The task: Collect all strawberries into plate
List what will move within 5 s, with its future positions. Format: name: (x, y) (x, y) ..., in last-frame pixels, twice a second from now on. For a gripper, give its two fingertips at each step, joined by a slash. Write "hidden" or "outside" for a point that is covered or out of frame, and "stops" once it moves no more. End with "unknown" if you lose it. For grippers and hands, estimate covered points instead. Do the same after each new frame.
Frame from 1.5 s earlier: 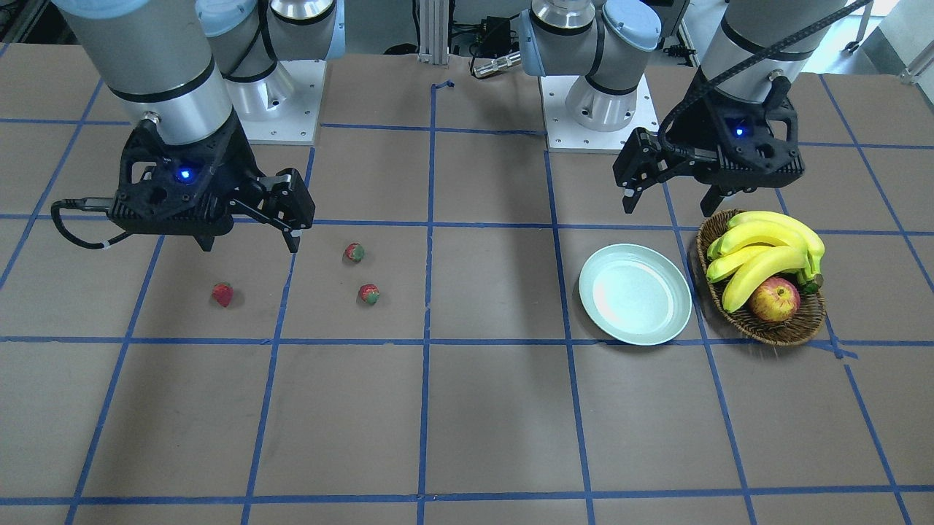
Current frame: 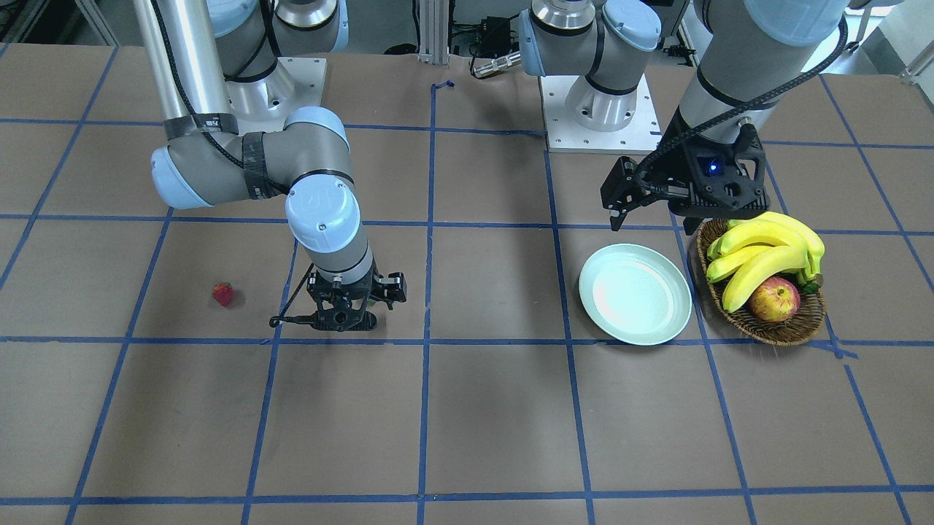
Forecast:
red strawberry with green cap: hidden hidden (372, 294) (403, 291) (435, 289) (464, 292) (488, 295) (500, 295) (508, 293) stops
robot's left gripper: (683, 230)/(617, 227) (688, 236)/(620, 232) (691, 232)/(620, 227) (665, 220)/(593, 214) (676, 216)/(604, 211) (706, 218)/(635, 217) (705, 219)/(635, 219) (695, 223)/(628, 223) (685, 250)/(620, 250) (629, 263)/(566, 265) (582, 279)/(525, 282)
robot's right gripper: (390, 306)/(342, 305) (389, 297)/(345, 297) (382, 295)/(355, 295) (397, 293)/(380, 294) (452, 287)/(436, 289) (495, 284)/(479, 287) (503, 281)/(471, 288) (487, 280)/(437, 290) (408, 275)/(355, 282) (375, 265)/(324, 270) (375, 262)/(331, 266)

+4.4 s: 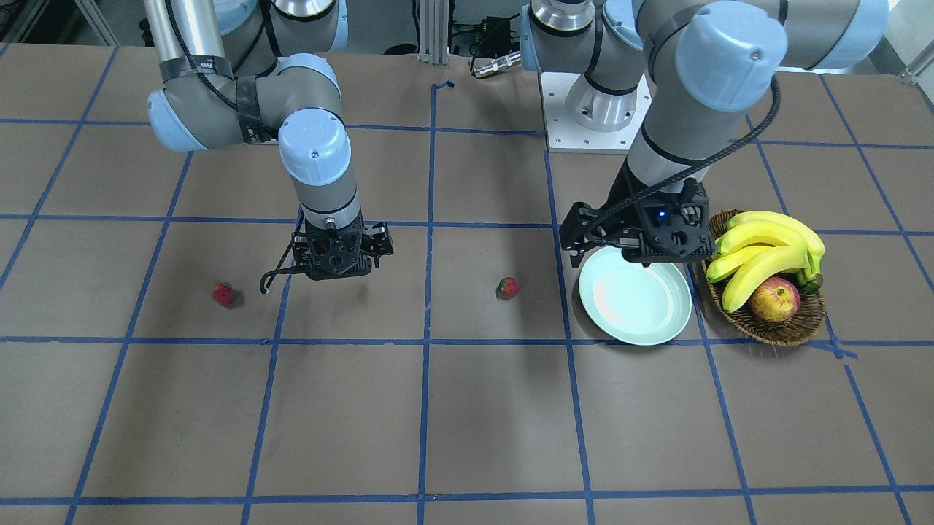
red strawberry with green cap: (508, 287) (508, 287) hidden hidden hidden hidden hidden hidden hidden hidden (646, 320)
robot's left gripper: (644, 261)/(581, 262) (592, 275)/(533, 278) (557, 291)/(503, 294) (542, 303)/(491, 306) (531, 297)/(484, 301) (519, 293)/(481, 295) (511, 294)/(487, 295) (509, 296)/(493, 297) (549, 308)/(532, 308) (615, 320)/(597, 319) (660, 316)/(643, 317)
robot's right gripper: (377, 266)/(325, 271) (375, 262)/(330, 267) (374, 259)/(335, 264) (369, 256)/(344, 259) (376, 260)/(359, 263) (422, 257)/(406, 261) (439, 264)/(423, 269) (441, 267)/(425, 272) (455, 273)/(439, 278) (487, 283)/(471, 288) (488, 280)/(444, 290)

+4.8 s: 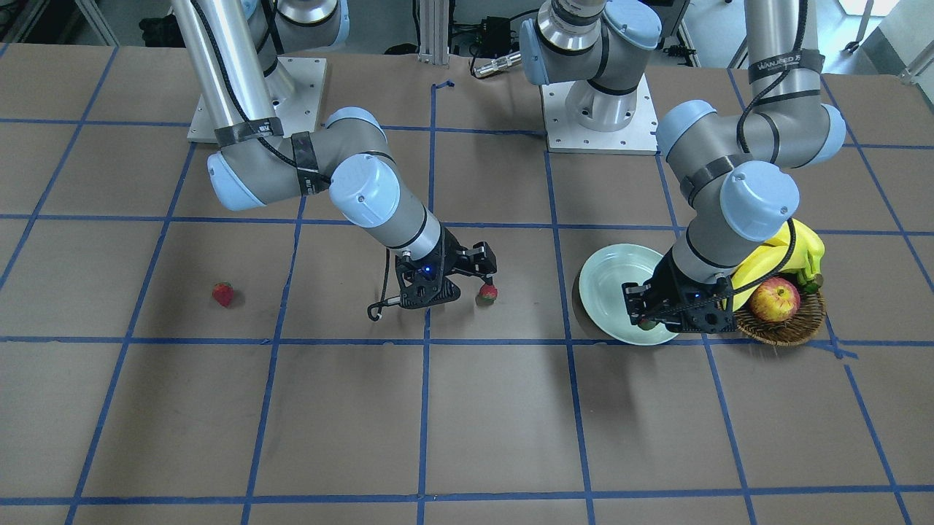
red strawberry with green cap: (486, 293) (494, 289) (502, 285) (506, 283) (506, 283) (506, 283) (506, 283) (506, 283) hidden hidden hidden
bright red strawberry: (222, 295) (222, 295) (222, 295) hidden hidden (222, 295) (222, 295) (222, 295) (264, 296) (313, 297) (383, 303)
robot's left gripper: (647, 320)/(630, 320) (660, 310)/(644, 310) (660, 301)/(631, 301) (645, 286)/(596, 288) (561, 266)/(513, 275) (533, 261)/(491, 281) (523, 269)/(487, 291) (513, 277)/(495, 288) (513, 283)/(501, 289) (572, 304)/(558, 309) (641, 309)/(627, 311)
robot's right gripper: (490, 282)/(458, 290) (449, 280)/(398, 288) (365, 280)/(308, 285) (296, 284)/(237, 286) (262, 292)/(204, 295) (253, 294)/(198, 299) (245, 297)/(206, 302) (235, 300)/(217, 302) (230, 300)/(211, 302) (286, 296)/(268, 296) (402, 308)/(384, 307)

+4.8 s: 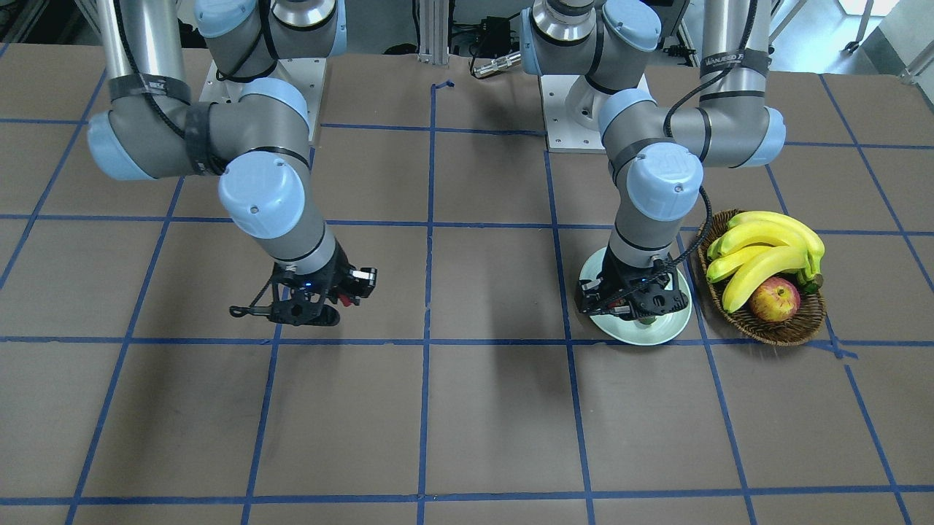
bright red strawberry: (344, 298) (449, 312) (485, 307) (499, 304) (497, 306) (496, 307) (496, 308) (496, 308) hidden hidden hidden
robot's left gripper: (619, 309)/(604, 312) (660, 302)/(645, 303) (659, 293)/(644, 294) (682, 287)/(637, 290) (687, 275)/(637, 277) (631, 271)/(582, 271) (568, 285)/(518, 271) (542, 308)/(496, 287) (524, 310)/(479, 295) (506, 307)/(486, 303) (514, 312)/(496, 308)
robot's right gripper: (357, 301)/(338, 300) (462, 317)/(444, 316) (501, 313)/(484, 314) (519, 302)/(487, 306) (501, 293)/(445, 302) (369, 270)/(297, 280) (251, 257)/(167, 262) (249, 234)/(167, 237) (257, 229)/(178, 233) stops

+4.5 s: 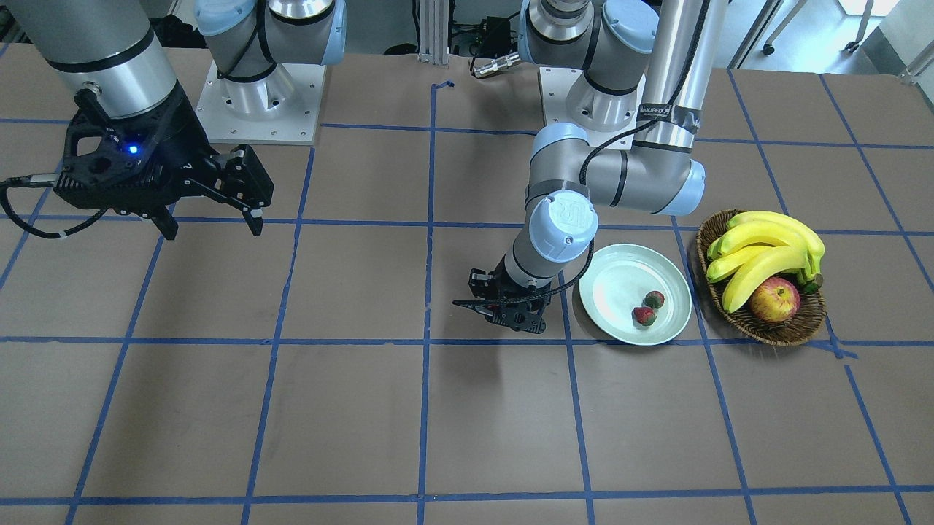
bright red strawberry: hidden hidden hidden (656, 310) (643, 296) (631, 285) (626, 283) stops
robot's left gripper: (505, 307)/(486, 303) (517, 313)/(499, 309) (599, 317)/(578, 313) (672, 303)/(652, 299) (651, 281)/(634, 278) (645, 284)/(620, 279) (666, 279)/(615, 272) (658, 227)/(595, 223) (668, 177)/(597, 174) (680, 177)/(604, 174) (680, 188)/(607, 186)

